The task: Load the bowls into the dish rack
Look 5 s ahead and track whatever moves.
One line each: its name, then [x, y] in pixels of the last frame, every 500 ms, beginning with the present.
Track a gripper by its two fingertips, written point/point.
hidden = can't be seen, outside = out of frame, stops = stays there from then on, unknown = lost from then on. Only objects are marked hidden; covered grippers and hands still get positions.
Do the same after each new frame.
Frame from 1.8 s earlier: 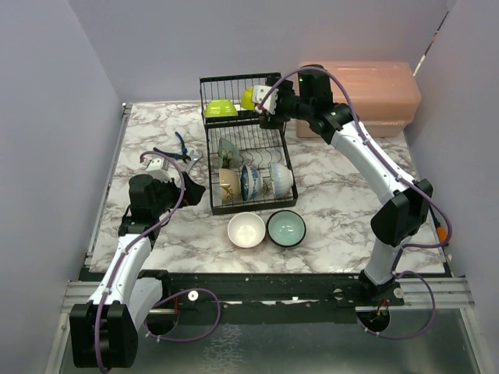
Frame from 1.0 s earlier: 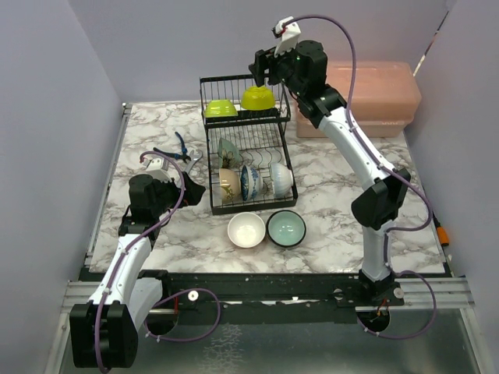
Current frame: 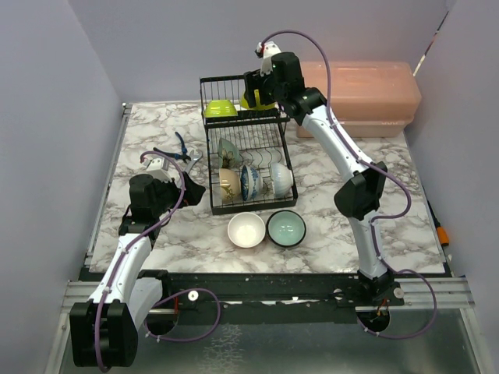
robot's left gripper: [183, 189]/[204, 187] [179, 184]/[201, 183] [176, 117]/[200, 114] [230, 76]/[240, 76] [242, 80]/[257, 79] [246, 88]/[263, 87] [255, 91]/[270, 91] [252, 90]/[272, 90] [255, 91]/[277, 90] [257, 88]/[274, 89] [253, 92]/[272, 90]
robot's right gripper: [245, 97]/[265, 89] [250, 100]/[269, 91] [258, 91]/[280, 84] [264, 90]/[283, 87] [260, 96]/[279, 93] [263, 97]/[282, 94] [275, 94]/[296, 90] [275, 101]/[296, 97] [279, 103]/[299, 101] [277, 102]/[295, 101] [271, 100]/[285, 99]

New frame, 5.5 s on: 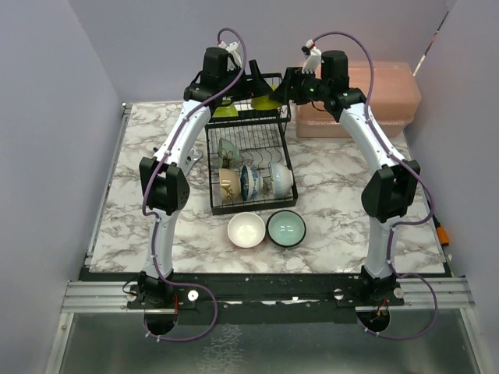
large yellow-green bowl: [266, 98] [266, 99] [265, 99] [265, 99] [265, 99] [265, 99] [263, 103] [261, 108] stops
robot's left gripper: [254, 94]/[271, 90] [254, 93]/[269, 89] [254, 91]/[268, 88] [257, 94]/[273, 92] [246, 84]/[268, 83] [257, 90]/[274, 89] [256, 92]/[271, 89] [254, 102]/[269, 99] [253, 103]/[269, 102] [251, 102]/[270, 102] [250, 96]/[269, 97]
robot's right gripper: [268, 97]/[282, 96] [270, 98]/[280, 98] [271, 103]/[280, 103] [272, 105]/[283, 104] [271, 103]/[283, 101] [269, 100]/[280, 98] [270, 101]/[279, 99] [268, 106]/[276, 104] [269, 106]/[280, 103] [275, 90]/[287, 84] [274, 97]/[285, 93]

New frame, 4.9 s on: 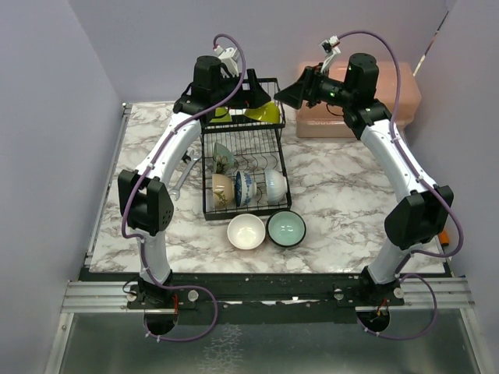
robot's left gripper: [250, 98]/[269, 98] [243, 91]/[263, 91] [203, 98]/[227, 97] [199, 118]/[223, 117] [192, 125]/[216, 123] [186, 144]/[211, 143] [207, 195]/[224, 193] [236, 219]/[252, 223] [249, 235]/[262, 248] [257, 245]/[263, 254] [257, 247]/[257, 247]
robot's right gripper: [275, 96]/[286, 92] [267, 101]/[279, 95] [254, 111]/[270, 103] [250, 114]/[264, 104] [256, 120]/[271, 109] [260, 131]/[278, 119] [278, 169]/[295, 164] [296, 188]/[312, 190] [297, 194]/[312, 198] stops

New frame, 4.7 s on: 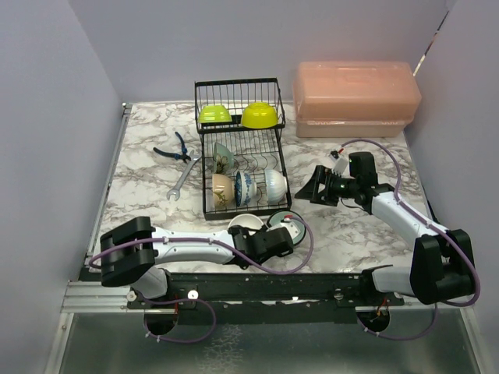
orange bowl with white interior: [246, 231] [245, 232] [258, 228] [272, 203] [270, 175] [261, 162] [259, 157] [256, 154] [251, 152] stops
robot's left gripper: [257, 245]/[262, 253] [257, 247]/[257, 247] [273, 243]/[273, 243] [284, 209]/[284, 209] [270, 176]/[270, 176] [257, 158]/[257, 158] [258, 155]/[258, 155] [252, 149]/[252, 149] [249, 149]/[249, 149] stops
robot's right gripper: [296, 195]/[310, 200] [297, 196]/[310, 200] [297, 195]/[311, 198] [296, 194]/[311, 196] [297, 186]/[310, 187] [294, 183]/[307, 184] [287, 182]/[300, 183] [273, 178]/[288, 174] [265, 172]/[281, 166] [254, 169]/[270, 162] [245, 170]/[267, 158]

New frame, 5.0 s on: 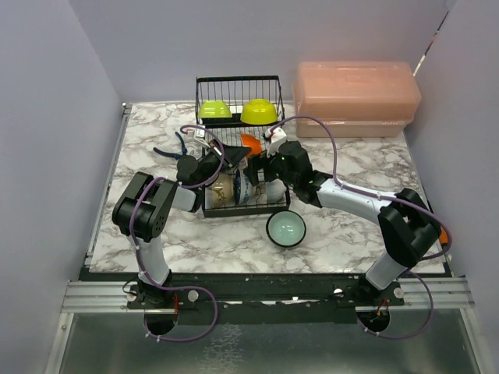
robot's left gripper: [249, 146]/[249, 146] [249, 146]/[249, 146] [248, 145]/[249, 145] [229, 146]/[237, 141] [213, 151]/[228, 147] [208, 160]/[224, 157] [205, 161]/[222, 157] [205, 161]/[222, 158] [205, 163]/[222, 159] stops
robot's right gripper: [245, 170]/[267, 159] [245, 160]/[263, 149] [244, 159]/[259, 150] [245, 161]/[261, 154] [243, 161]/[258, 156] [237, 161]/[252, 155] [235, 162]/[250, 157] [235, 161]/[251, 157] [229, 165]/[248, 159] [230, 164]/[251, 159] [232, 161]/[253, 157]

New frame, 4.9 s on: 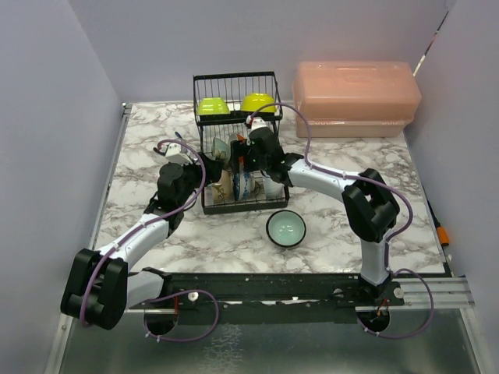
orange bowl with white interior: [241, 150] [239, 149] [240, 149] [241, 149] [247, 150] [258, 151] [258, 152] [258, 152] [258, 152] [258, 152] [253, 154]
robot's left gripper: [204, 165]/[221, 162] [219, 158]/[230, 157] [236, 154]/[246, 154] [239, 153]/[246, 153] [246, 149]/[246, 149] [244, 147]/[253, 147] [248, 150]/[258, 150] [249, 148]/[259, 146] [243, 154]/[255, 155] [231, 149]/[246, 152] [223, 156]/[238, 158]
robot's right gripper: [230, 162]/[252, 158] [238, 163]/[259, 160] [252, 159]/[274, 157] [261, 171]/[283, 169] [261, 173]/[283, 171] [261, 174]/[283, 171] [264, 174]/[285, 173] [266, 174]/[285, 174] [280, 177]/[295, 182] [278, 187]/[287, 190] [271, 205]/[277, 206]

